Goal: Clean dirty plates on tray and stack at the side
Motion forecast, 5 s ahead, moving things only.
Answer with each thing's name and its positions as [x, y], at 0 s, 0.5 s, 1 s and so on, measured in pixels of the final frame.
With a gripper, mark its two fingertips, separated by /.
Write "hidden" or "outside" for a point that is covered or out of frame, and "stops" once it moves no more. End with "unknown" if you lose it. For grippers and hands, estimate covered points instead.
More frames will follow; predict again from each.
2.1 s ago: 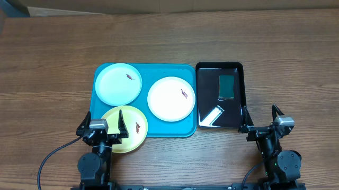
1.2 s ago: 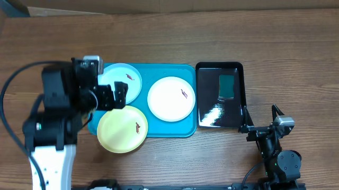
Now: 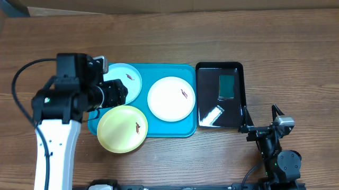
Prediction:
robot's left gripper: [109, 95]/[127, 91] [133, 99]/[148, 98] [140, 105]/[150, 102] [146, 107]/[154, 105] stops
robot's right gripper: [245, 107]/[273, 106] [237, 112]/[262, 107] [249, 99]/[278, 95] [222, 81]/[247, 82] [218, 77]/[238, 78] [219, 82]/[239, 82] [221, 86]/[236, 85] [219, 85]/[237, 84] [219, 89]/[236, 88] [220, 88]/[234, 87] [226, 88]/[227, 88]

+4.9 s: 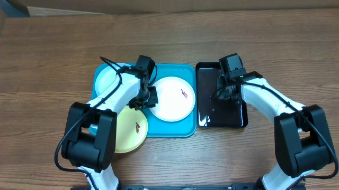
green sponge: [226, 90] [225, 91] [221, 94] [219, 96] [218, 88] [185, 91] [179, 95] [196, 88] [213, 80] [226, 82] [230, 92]
robot's left gripper: [144, 107]/[151, 106] [144, 107]/[151, 105] [147, 106]/[148, 106] [147, 106]/[147, 106] [145, 107]/[145, 107] [145, 107]/[145, 107] [145, 107]/[145, 107] [143, 107]/[144, 107] [143, 107]/[144, 107] [144, 105]/[146, 105] [146, 104]/[148, 104]
robot's right gripper: [226, 88]/[228, 88] [227, 89]/[227, 89] [223, 87]/[223, 87] [222, 93]/[222, 93] [217, 83]/[217, 83] [189, 90]/[189, 90] [184, 92]/[184, 92] [172, 99]/[172, 99] [197, 81]/[197, 81] [231, 83]/[231, 83] [226, 92]/[236, 93]

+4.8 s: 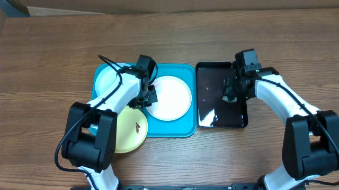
white plate: [168, 98] [171, 100] [171, 100] [176, 88] [180, 77] [194, 76] [210, 77] [215, 75] [190, 64] [106, 59] [58, 74]
robot's left gripper: [145, 104]/[147, 104] [148, 104]/[148, 104] [148, 104]/[148, 104] [142, 91]/[142, 91] [143, 68]/[143, 68] [174, 68]/[174, 68] [197, 69]/[197, 69] [200, 68]/[200, 68] [177, 67]/[177, 67] [74, 67]/[74, 66] [36, 97]/[36, 97]
robot's right gripper: [230, 91]/[232, 91] [224, 72]/[240, 74] [265, 58]/[288, 70] stops

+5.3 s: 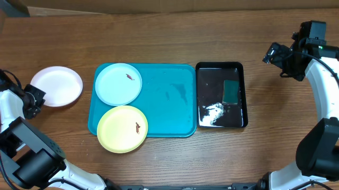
white plate: [56, 86] [66, 85] stops
light blue plate: [119, 84] [119, 84] [119, 84] [119, 84] [119, 85] [121, 85] [129, 85] [157, 90] [162, 92] stops
robot's left gripper: [41, 103]/[42, 101] [53, 89]/[59, 79] [86, 92]/[96, 84] [93, 97]/[101, 92] [99, 98]/[103, 95] [101, 98]/[104, 96] [108, 95]/[109, 95] [134, 94]/[134, 94] [136, 96]/[140, 94] stops
robot's right gripper: [266, 58]/[289, 70] [266, 58]/[289, 70] [266, 58]/[289, 70] [266, 58]/[289, 70] [266, 58]/[289, 70] [266, 58]/[289, 70] [266, 58]/[289, 70] [266, 58]/[289, 70] [266, 58]/[289, 70] [265, 58]/[288, 70] [243, 75]/[261, 82]

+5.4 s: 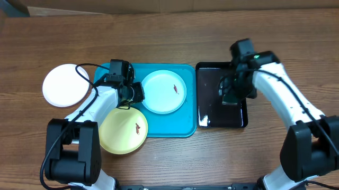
green sponge: [230, 92] [230, 93] [230, 93] [230, 93] [228, 94] [219, 98] [214, 99] [214, 96] [214, 95] [217, 95] [218, 93]
robot's right gripper: [223, 93]/[242, 94] [222, 92]/[239, 93] [222, 93]/[238, 94] [223, 92]/[237, 93] [227, 93]/[233, 93] [218, 96]/[219, 96] [215, 96]/[215, 96] [215, 95]/[216, 95] [215, 92]/[216, 92] [220, 93]/[220, 93] [222, 88]/[222, 88]

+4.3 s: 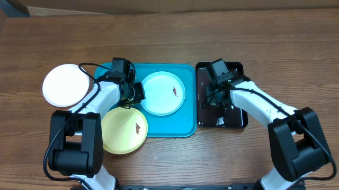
green sponge: [216, 97] [218, 92] [218, 95] [218, 89] [189, 69] [181, 78] [173, 88] [174, 93] [210, 82] [227, 89] [226, 90]
robot's right gripper: [218, 94]/[218, 94] [222, 87]/[222, 87] [221, 90]/[221, 90] [220, 83]/[220, 83] [188, 72]/[188, 72] [180, 85]/[180, 85] [178, 89]/[178, 89] [163, 96]/[163, 96] [210, 78]/[210, 78] [223, 89]/[232, 89] [225, 69]/[244, 71]

